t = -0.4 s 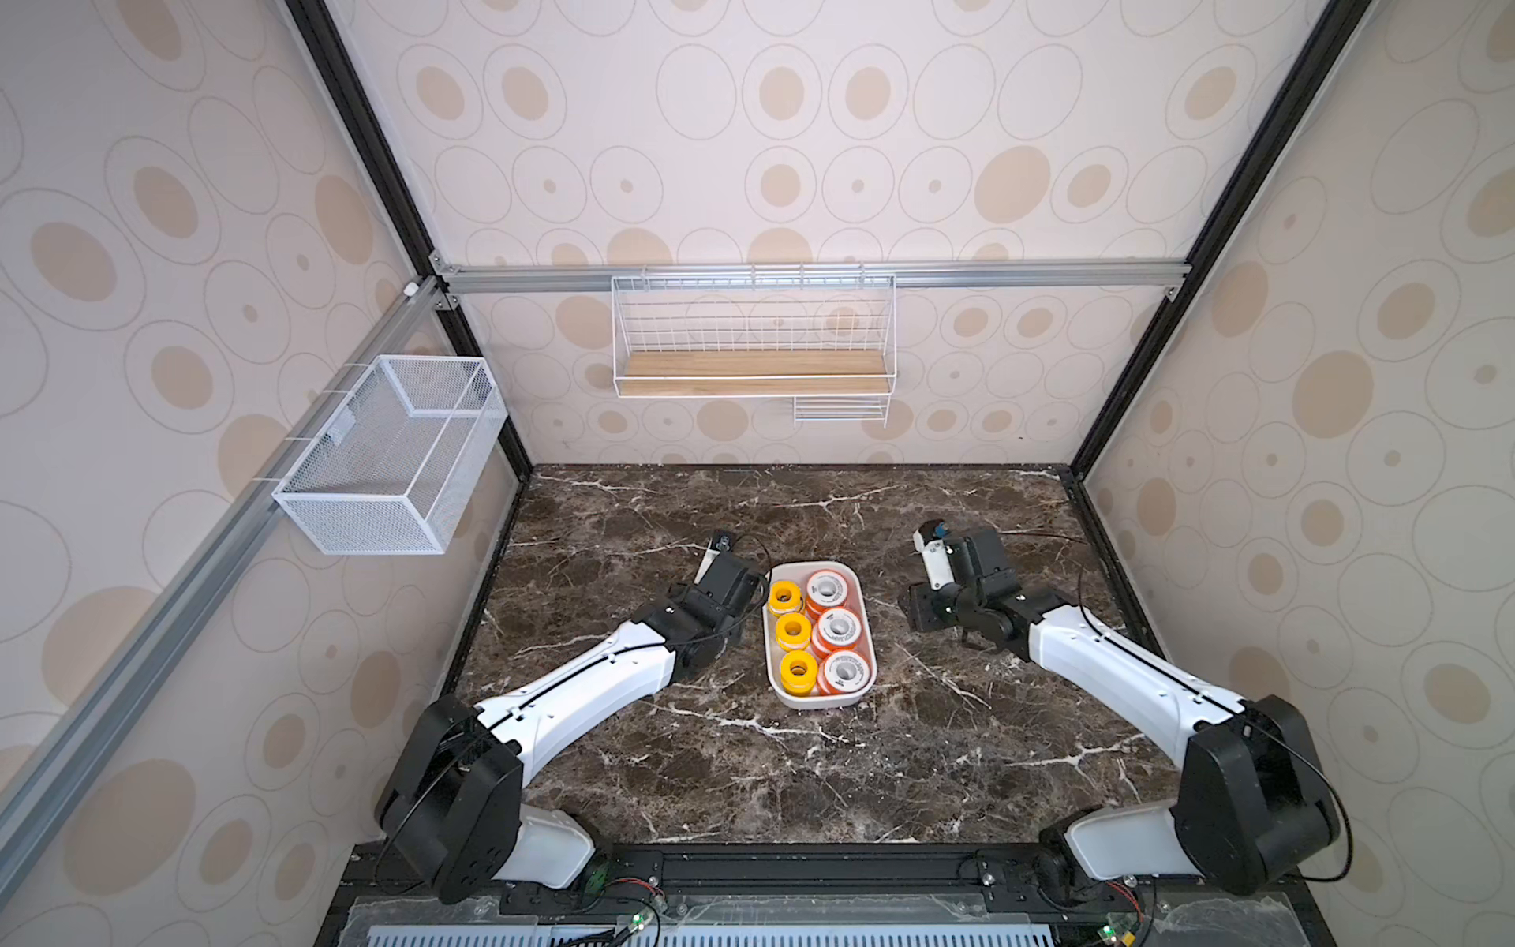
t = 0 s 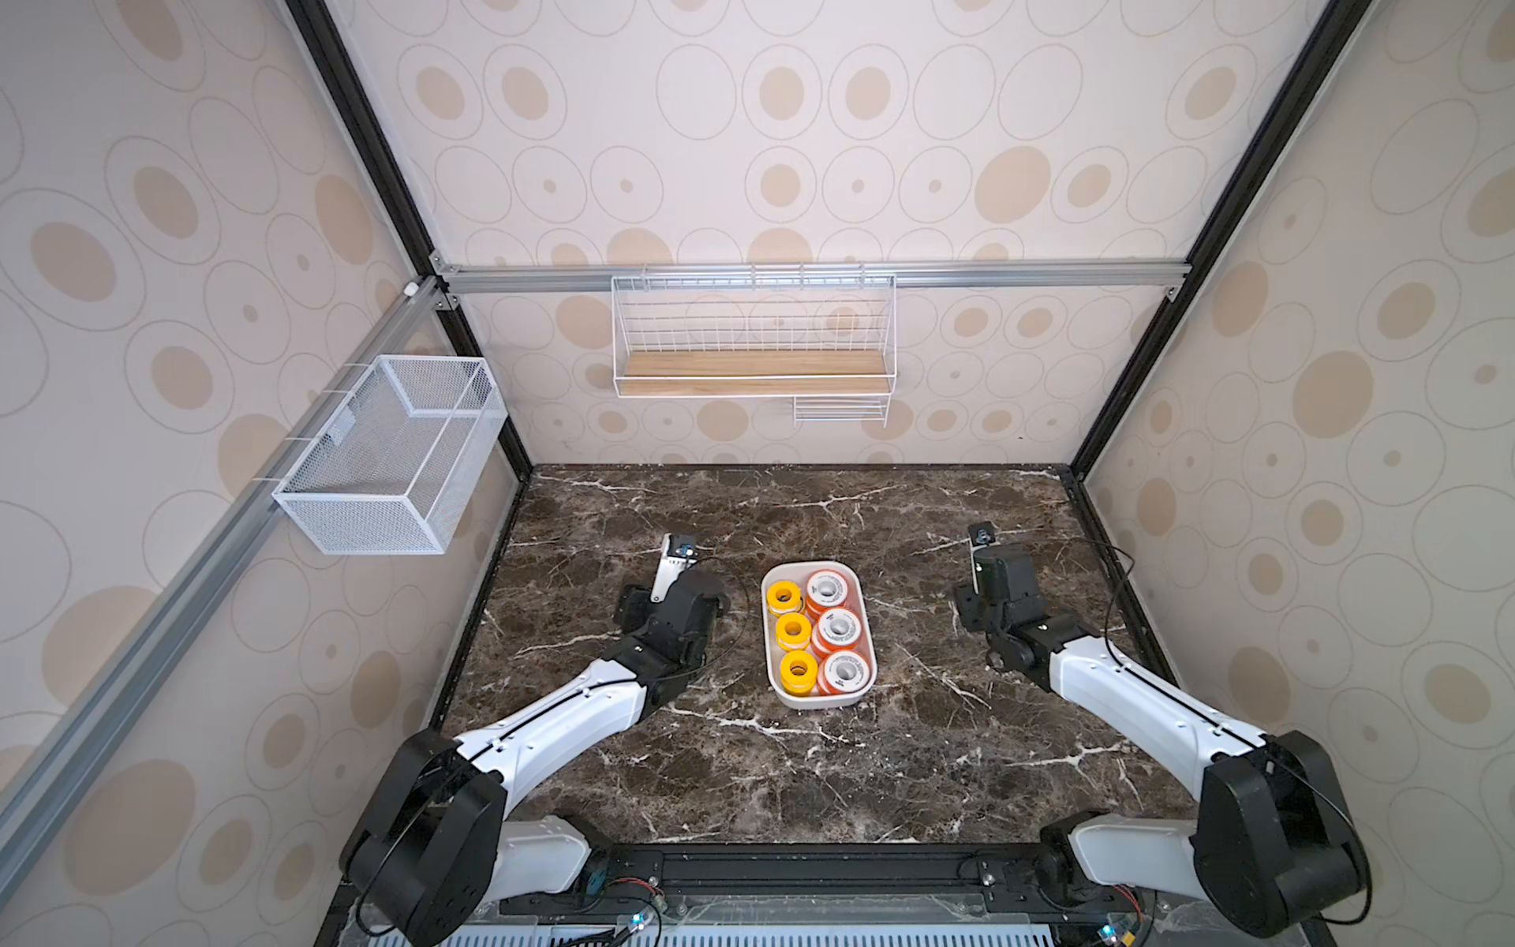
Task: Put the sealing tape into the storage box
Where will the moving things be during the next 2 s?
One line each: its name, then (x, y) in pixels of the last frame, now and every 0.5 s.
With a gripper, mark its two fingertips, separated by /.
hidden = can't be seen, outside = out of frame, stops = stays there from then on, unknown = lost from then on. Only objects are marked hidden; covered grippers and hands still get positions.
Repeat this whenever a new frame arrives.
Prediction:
robot's left gripper: (627, 578)/(672, 583) (529, 607)/(591, 592) (544, 606)/(605, 595) (570, 592)/(629, 589) (583, 590)/(640, 591)
robot's right gripper: (970, 587)/(1015, 578) (1022, 599)/(1076, 597) (1015, 603)/(1069, 603) (1001, 601)/(1054, 598) (989, 599)/(1046, 593)

